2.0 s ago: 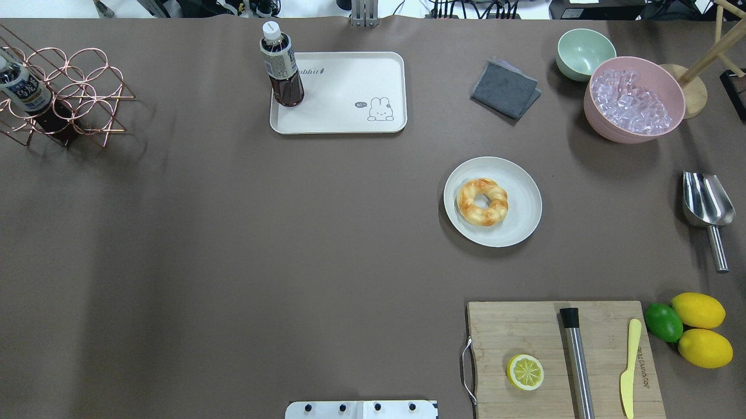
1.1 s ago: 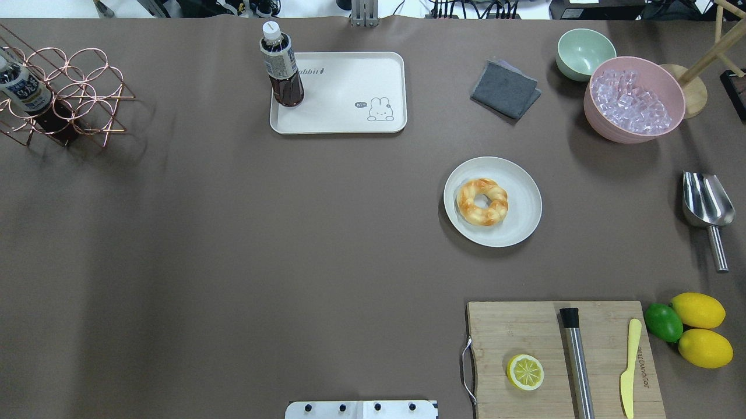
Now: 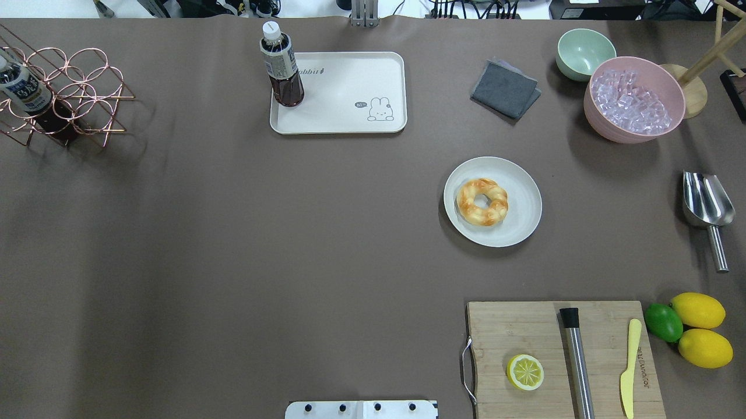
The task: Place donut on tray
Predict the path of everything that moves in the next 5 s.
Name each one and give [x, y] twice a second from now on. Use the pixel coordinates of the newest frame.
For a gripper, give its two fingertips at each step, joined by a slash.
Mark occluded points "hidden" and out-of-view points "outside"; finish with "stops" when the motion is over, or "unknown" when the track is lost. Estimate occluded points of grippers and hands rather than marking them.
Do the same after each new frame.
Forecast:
black robot gripper: outside outside outside outside outside [637, 159]/[684, 165] [576, 169]/[618, 176] [545, 180]/[586, 187] [527, 190]/[566, 196] [524, 195]/[547, 199] [529, 196]/[535, 199]

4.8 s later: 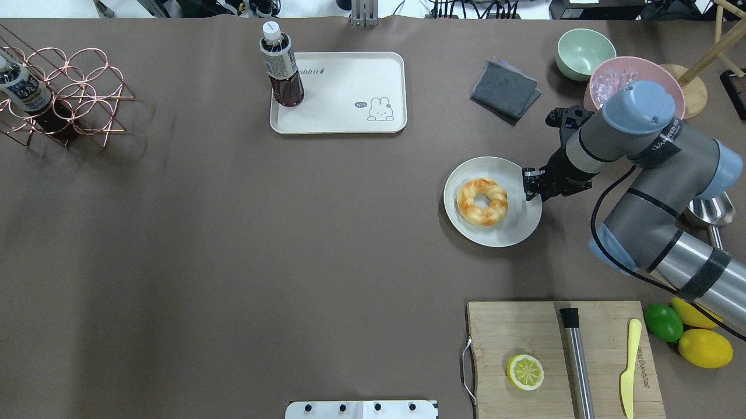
white round plate: [493, 201] [489, 196] [472, 161] [427, 122] [367, 81] [357, 81] [350, 88] stops
glazed donut: [483, 201] [478, 195] [461, 161] [419, 120] [361, 78] [352, 77] [345, 83] stops
black robot gripper: [528, 198]/[535, 200] [529, 195]/[534, 198] [516, 166]/[521, 169] [468, 137]/[473, 141] [399, 111]/[404, 114] [384, 111]/[389, 114] [375, 117]/[380, 121] [366, 104]/[392, 121] [437, 111]/[471, 130] [523, 123]/[564, 140] [610, 135]/[657, 150]

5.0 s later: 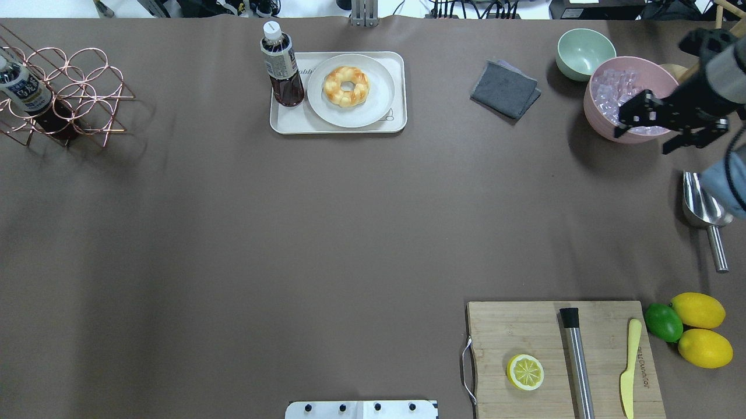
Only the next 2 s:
black robot gripper: [617, 136]/[664, 151] [727, 175]/[741, 184] outside outside outside

